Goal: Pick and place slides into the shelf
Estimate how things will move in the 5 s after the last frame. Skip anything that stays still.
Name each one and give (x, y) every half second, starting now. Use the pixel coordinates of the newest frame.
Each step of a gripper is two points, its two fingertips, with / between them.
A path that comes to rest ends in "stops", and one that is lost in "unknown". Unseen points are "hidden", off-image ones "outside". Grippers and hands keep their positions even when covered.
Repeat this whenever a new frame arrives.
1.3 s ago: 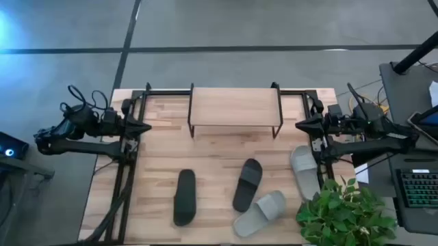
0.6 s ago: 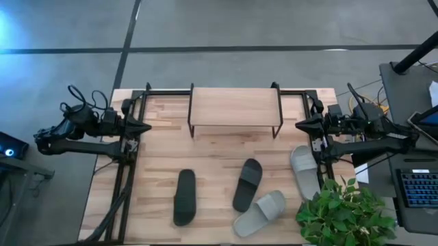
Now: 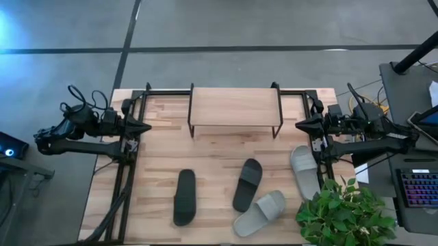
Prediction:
robot's left gripper: (153, 128)/(153, 128) (153, 128)/(153, 128) (152, 126)/(152, 126) (141, 115)/(141, 115) (144, 109)/(144, 109) (150, 99)/(150, 99) (158, 104)/(158, 104) (160, 105)/(160, 105) (159, 105)/(159, 105) (156, 104)/(156, 104) (154, 101)/(154, 101)
robot's right gripper: (295, 126)/(294, 125) (296, 124)/(295, 124) (286, 115)/(286, 114) (272, 110)/(272, 109) (263, 107)/(263, 107) (268, 118)/(272, 113) (285, 142)/(287, 135) (298, 163)/(298, 156) (303, 174)/(303, 167) (307, 171)/(308, 164) (307, 166)/(307, 164)

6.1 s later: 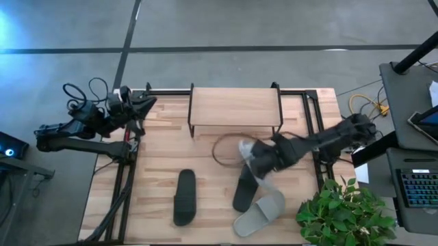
light gray slide sandal: (260, 169) (234, 150) (227, 148) (220, 146) (221, 145) (221, 144) (222, 135) (226, 120) stops
robot's right gripper: (260, 155)/(260, 155) (239, 142)/(239, 141) (227, 139)/(228, 138) (230, 146)/(235, 138) (211, 167)/(213, 162) (209, 175)/(209, 175) (213, 163)/(213, 163) (221, 142)/(221, 142) (222, 157)/(222, 156) (244, 197)/(250, 190) (259, 219)/(266, 213)

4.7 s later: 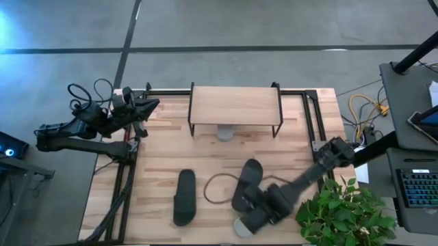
light gray slide sandal: (259, 214) (259, 214) (261, 213) (264, 206) (266, 196) (243, 187) (237, 168) (242, 143) (244, 138) stops
black slide sandal: (247, 185) (247, 185) (247, 185) (247, 185) (247, 185) (243, 183) (240, 182) (238, 181) stops
robot's right gripper: (250, 211)/(258, 204) (264, 214)/(270, 208) (263, 214)/(269, 208) (272, 200)/(277, 196) (272, 194)/(272, 194) (251, 185)/(251, 185) (239, 153)/(240, 152) (247, 131)/(247, 131) (244, 129)/(244, 129) (244, 134)/(246, 128) (234, 163)/(236, 159)

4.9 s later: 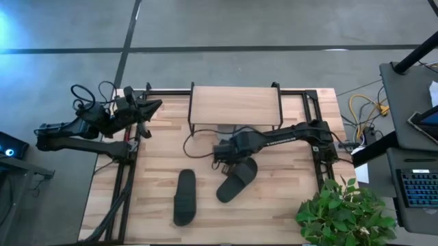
light gray slide sandal: (244, 138) (244, 138) (247, 132) (247, 130) (247, 130) (247, 128) (248, 121) stops
robot's left gripper: (165, 102)/(165, 102) (168, 103)/(168, 103) (168, 103)/(168, 103) (169, 103)/(169, 103) (170, 104)/(170, 104) (171, 104)/(171, 104) (173, 105)/(173, 105) (171, 104)/(171, 104) (170, 104)/(170, 104) (163, 108)/(163, 108) (144, 105)/(144, 105)
robot's right gripper: (232, 161)/(235, 155) (234, 163)/(235, 163) (245, 146)/(245, 146) (242, 144)/(242, 144) (255, 155)/(255, 155) (251, 155)/(251, 155) (251, 138)/(251, 138) (242, 156)/(242, 156) (232, 169)/(236, 166) (234, 178)/(241, 174) (227, 193)/(233, 188)

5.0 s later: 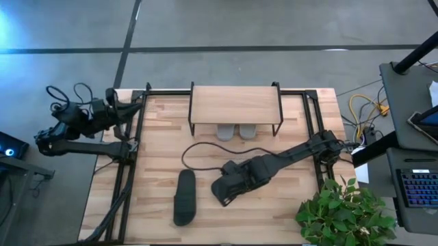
black slide sandal: (185, 197) (185, 197) (185, 197) (185, 197) (185, 197) (185, 197) (185, 197) (185, 197) (188, 187) (193, 169) (198, 152)
robot's left gripper: (144, 105)/(144, 105) (163, 136)/(163, 136) (176, 175)/(176, 175) (181, 195)/(181, 195) (186, 203)/(186, 203) (188, 207)/(188, 207) (188, 199)/(187, 204) (189, 201)/(186, 208) (186, 210)/(183, 216) (188, 215)/(188, 215) (203, 157)/(203, 157)
robot's right gripper: (227, 193)/(233, 188) (219, 183)/(226, 180) (242, 168)/(249, 163) (265, 167)/(271, 162) (270, 169)/(275, 163) stops

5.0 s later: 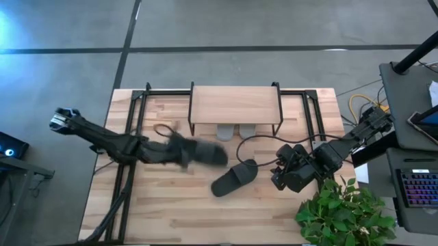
black slide sandal: (198, 152) (202, 112) (217, 90) (222, 96) (224, 101) (225, 104) (225, 107) (227, 109) (221, 106) stops
robot's left gripper: (203, 157)/(203, 157) (204, 102)/(204, 102) (222, 80)/(222, 79) (231, 86)/(231, 85) (232, 90)/(232, 84) (230, 88)/(233, 82) (234, 95)/(240, 92) (234, 98)/(242, 101) (229, 94)/(237, 96) (228, 89)/(235, 87) (228, 86)/(234, 91)
robot's right gripper: (271, 171)/(276, 165) (267, 146)/(272, 144) (267, 139)/(272, 139) (267, 138)/(272, 138) (267, 139)/(272, 138) (267, 139)/(272, 138) (267, 139)/(272, 138) (266, 145)/(271, 144) (266, 145)/(271, 144) (266, 145)/(271, 144) (259, 145)/(265, 144)

